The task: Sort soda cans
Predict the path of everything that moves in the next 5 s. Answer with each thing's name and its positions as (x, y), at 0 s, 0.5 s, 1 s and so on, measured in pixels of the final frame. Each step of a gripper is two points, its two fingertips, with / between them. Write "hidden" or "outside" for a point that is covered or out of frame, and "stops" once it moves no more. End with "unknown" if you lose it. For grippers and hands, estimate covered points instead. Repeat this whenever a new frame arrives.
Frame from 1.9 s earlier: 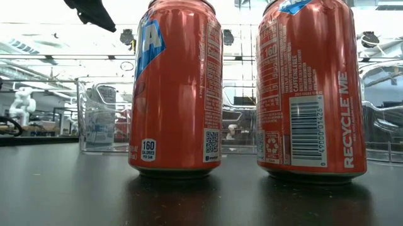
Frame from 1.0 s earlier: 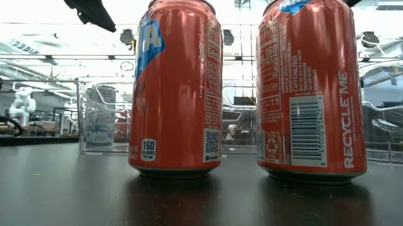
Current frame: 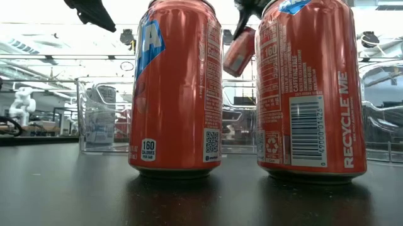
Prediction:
red soda can: (240, 52) (227, 79) (222, 96) (220, 110) (218, 120) stops
robot's left gripper: (116, 31)/(115, 27) (116, 31)/(115, 27) (116, 31)/(115, 27) (118, 46)/(115, 41) (115, 43)/(112, 38) stops
robot's right gripper: (233, 39)/(250, 51) (213, 67)/(232, 74) (205, 100)/(226, 103) (200, 102)/(223, 106) (199, 94)/(223, 100) (250, 58)/(273, 59) (291, 73)/(316, 72) (293, 102)/(318, 101) (290, 105)/(314, 105) (291, 117)/(314, 115) (293, 122)/(313, 120)

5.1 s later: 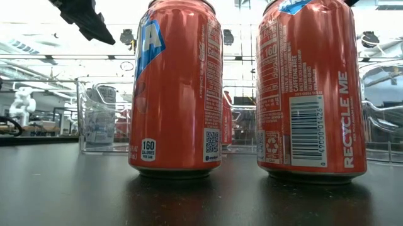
red soda can: hidden hidden hidden hidden (247, 105) (244, 119) stops
robot's right gripper: (294, 122)/(313, 120) (288, 98)/(307, 101) (265, 50)/(283, 62) (248, 61)/(267, 71) (237, 99)/(253, 102) (233, 115)/(247, 115) (235, 115)/(249, 114) (234, 114)/(250, 114) (234, 106)/(253, 106) (242, 56)/(267, 69) (317, 35)/(356, 42)

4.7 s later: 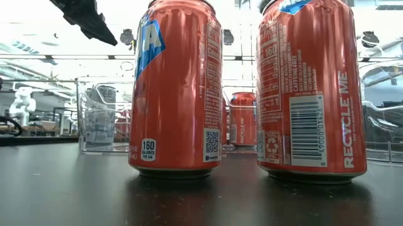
robot's right gripper: (279, 55)/(307, 62) (337, 26)/(383, 33) (364, 48)/outside (361, 96)/outside (350, 137)/(397, 135) (348, 146)/(386, 147) (352, 133)/(371, 135) (345, 85)/(355, 87) outside outside outside

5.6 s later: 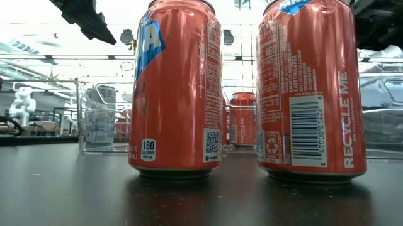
robot's right gripper: outside outside (397, 94)/(397, 94) (377, 32)/(377, 32) (352, 27)/(352, 27) (356, 32)/(372, 35) (359, 20)/outside outside outside outside outside

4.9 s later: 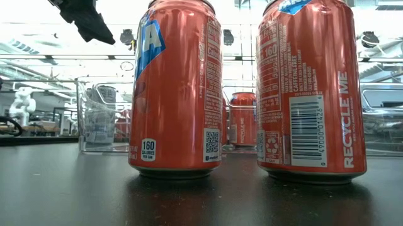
clear plastic bin: (375, 119) (375, 119) (375, 119) (350, 122) (344, 122) (344, 122) (333, 122) (331, 122) stops
robot's right gripper: outside outside outside (364, 7)/(393, 19) (325, 20)/(348, 31) (316, 55)/(338, 56) (289, 86)/(308, 85) (281, 99)/(298, 98) (271, 99)/(292, 100) (269, 89)/(290, 90) (289, 63)/(313, 63)

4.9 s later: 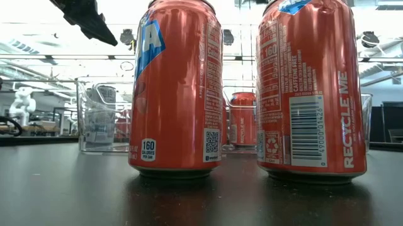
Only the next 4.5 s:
clear plastic bin: (329, 122) (329, 122) (329, 122) (344, 122) (362, 121) (365, 121) stops
robot's right gripper: (285, 66)/(307, 66) (288, 82)/(316, 87) (300, 103)/(330, 104) (312, 102)/(341, 102) (325, 98)/(358, 100) (323, 71)/(357, 77) outside outside outside outside

